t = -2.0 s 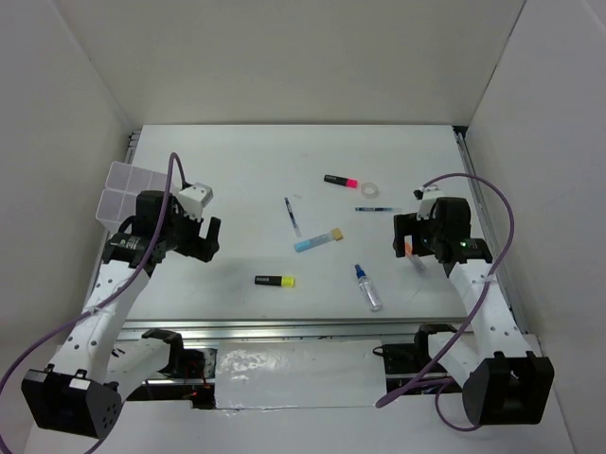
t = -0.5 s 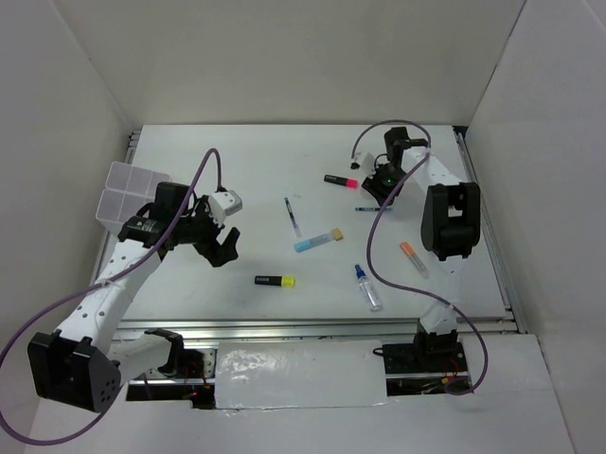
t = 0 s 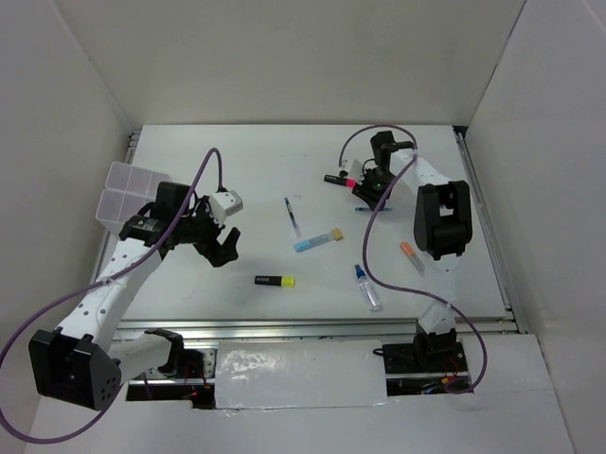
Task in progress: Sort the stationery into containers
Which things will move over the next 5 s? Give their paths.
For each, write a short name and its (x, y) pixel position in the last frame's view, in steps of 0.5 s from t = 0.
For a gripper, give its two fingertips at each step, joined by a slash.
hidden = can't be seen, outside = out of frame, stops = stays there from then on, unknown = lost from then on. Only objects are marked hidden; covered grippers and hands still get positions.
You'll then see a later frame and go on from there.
blue pen with clear cap: (378, 209) (378, 207) (378, 206) (364, 216) (338, 235) (312, 254) (308, 263) (296, 253) (215, 196) (116, 160) (111, 155)
robot's left gripper: (221, 234)/(238, 255) (221, 234)/(237, 256) (222, 232)/(238, 254) (225, 219)/(238, 245) (281, 236)/(277, 265) (321, 267)/(310, 288) (327, 270)/(322, 282) (325, 268)/(324, 272) (220, 144)/(223, 146) (104, 130)/(107, 130) (97, 121)/(100, 122)
robot's right gripper: (373, 210)/(376, 201) (368, 209)/(371, 200) (365, 206)/(365, 203) (359, 210)/(359, 210) (322, 226)/(322, 226) (303, 245)/(303, 245) (295, 250)/(295, 250) (292, 240)/(302, 250) (362, 184)/(372, 197) (356, 199)/(369, 208) (357, 204)/(371, 211)

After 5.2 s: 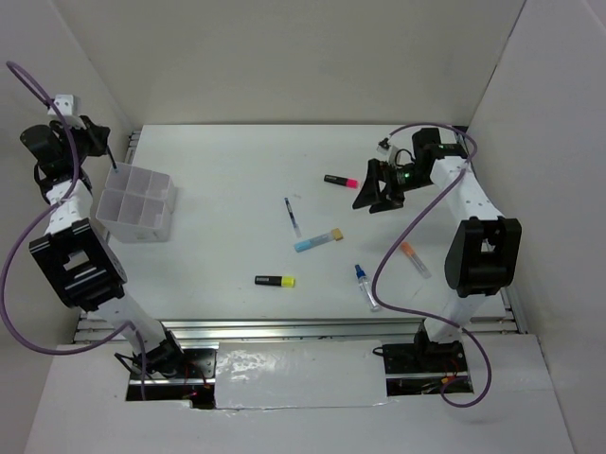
blue pen with clear cap: (109, 153) (113, 160) (118, 166) (124, 176) hidden hidden (124, 181) stops
blue pen with clear cap: (293, 217) (293, 217) (293, 217) (293, 217) (295, 217) (296, 222) (288, 221) (282, 224) (281, 231) (277, 234) (165, 168)
robot's left gripper: (104, 127)/(107, 127) (114, 140)/(117, 141) (99, 136)/(106, 137) (104, 139)/(120, 140) (135, 120)/(155, 130) (170, 147)/(187, 160) (260, 214)/(259, 234) (287, 233)/(280, 249) (290, 242)/(288, 246) (285, 242)/(284, 246) (158, 138)/(161, 140)
robot's right gripper: (353, 207)/(369, 211) (342, 212)/(358, 213) (333, 212)/(349, 211) (299, 214)/(313, 209) (287, 215)/(299, 211) (295, 212)/(295, 212) (283, 210)/(283, 210) (280, 223)/(280, 223) (280, 222)/(280, 222) (288, 192)/(307, 206) (346, 164)/(360, 181)

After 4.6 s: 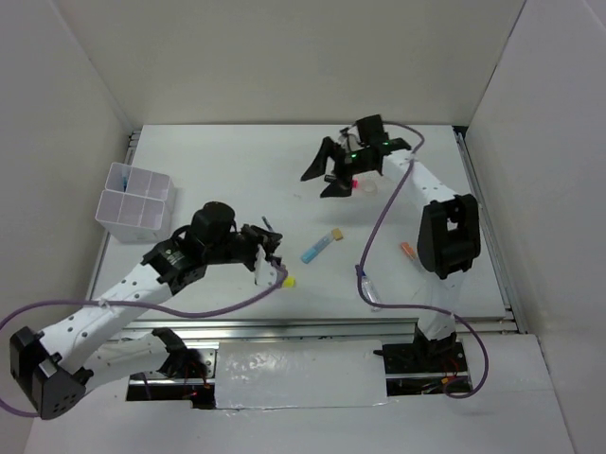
blue pen with clear cap: (274, 234) (140, 153) (123, 155) (112, 161) (120, 174) hidden (123, 178) stops
robot's left gripper: (281, 236)/(280, 240) (142, 134)/(146, 135) (108, 129)/(112, 130) (107, 143)/(111, 144) (105, 147)/(117, 149) (163, 135)/(182, 148) (232, 203)/(247, 217) (251, 229)/(258, 248) (276, 266)/(277, 286) (293, 274)/(292, 290) (290, 279)/(288, 293)
robot's right gripper: (302, 180)/(320, 195) (345, 164)/(359, 181) (345, 167)/(359, 182) (346, 174)/(361, 187) (343, 197)/(362, 206) (357, 207)/(379, 209) (344, 231)/(366, 222) (329, 207)/(349, 196) (338, 205)/(359, 198) (355, 201)/(377, 198) (362, 204)/(383, 203)

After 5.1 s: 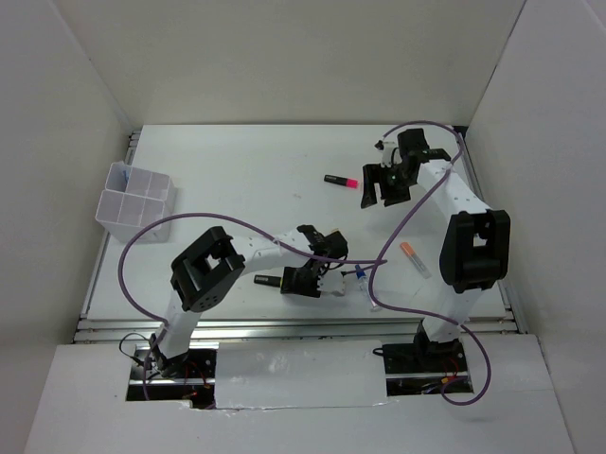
black highlighter with yellow cap: (274, 281) (273, 281) (193, 197) (143, 163) (128, 162) (130, 166) (144, 181) (145, 183) (145, 183) hidden (145, 183)
black highlighter with pink cap: (341, 181) (341, 181) (341, 181) (341, 181) (341, 181) (341, 181) (341, 181) (341, 181) (339, 182) (326, 190) (300, 224)
robot's left gripper: (285, 279)/(283, 293) (282, 279)/(281, 287) (202, 168)/(210, 173) (125, 159)/(135, 159) (121, 152)/(131, 152) (122, 156)/(132, 156) (123, 161)/(145, 163) (144, 148)/(167, 153) (152, 145)/(175, 151) (171, 146)/(192, 159) (276, 226)/(274, 250)
robot's right gripper: (363, 206)/(384, 204) (364, 206)/(385, 204) (362, 206)/(383, 205) (356, 208)/(376, 206) (356, 208)/(376, 206) (358, 209)/(379, 206) (361, 173)/(381, 165) (345, 182)/(362, 172) (339, 188)/(348, 182) (333, 194)/(338, 191) (297, 224)/(302, 226)

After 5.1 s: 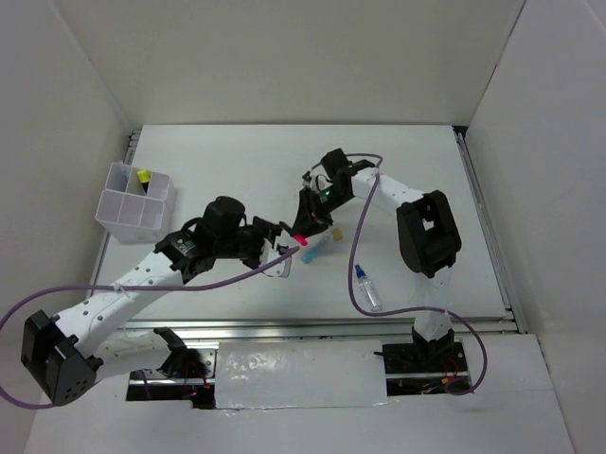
black highlighter with pink cap: (294, 234) (283, 242) (282, 243) (278, 242) (241, 225) (161, 182) (128, 164) (136, 171) (141, 186) stops
robot's left gripper: (282, 230)/(278, 253) (293, 248)/(286, 267) (290, 253)/(284, 269) (284, 253)/(281, 261) (266, 244)/(266, 251) (155, 163)/(161, 165) (125, 143)/(131, 144) (132, 148)/(137, 148) (131, 159)/(145, 161) (136, 140)/(152, 144) (153, 141)/(171, 149)
robot's right gripper: (291, 235)/(297, 238) (274, 244)/(280, 248) (269, 248)/(275, 252) (268, 250)/(273, 253) (286, 219)/(296, 228) (334, 192)/(343, 200) (339, 200)/(349, 206) (346, 208)/(357, 211) (363, 211)/(375, 212) (380, 169)/(388, 170) (372, 180)/(379, 180)

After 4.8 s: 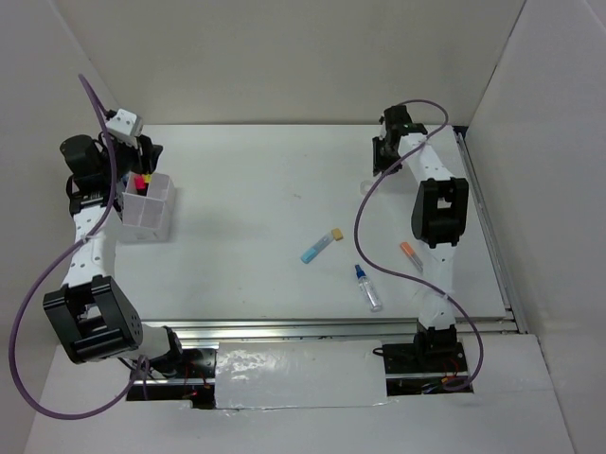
clear tape roll: (369, 188) (369, 188) (369, 188) (365, 191) (320, 208) (291, 241) (285, 256) (284, 261) (283, 264) (283, 266) hidden
robot's left gripper: (145, 138)/(162, 145) (163, 144)/(181, 154) (171, 149)/(189, 160) (174, 151)/(192, 162) (245, 186)/(253, 208) (268, 235)/(262, 260) (279, 248)/(270, 271) (287, 262)/(283, 271) (287, 264)/(284, 271) (283, 276)/(280, 283) (284, 289)/(281, 297)
robot's right gripper: (374, 175)/(381, 175) (371, 181)/(377, 181) (370, 182)/(379, 182) (373, 191)/(373, 191) (325, 208)/(325, 208) (289, 247)/(289, 247) (285, 261)/(285, 261) (284, 263)/(284, 263) (285, 265)/(285, 265) (283, 261)/(290, 256) (316, 215)/(324, 212)

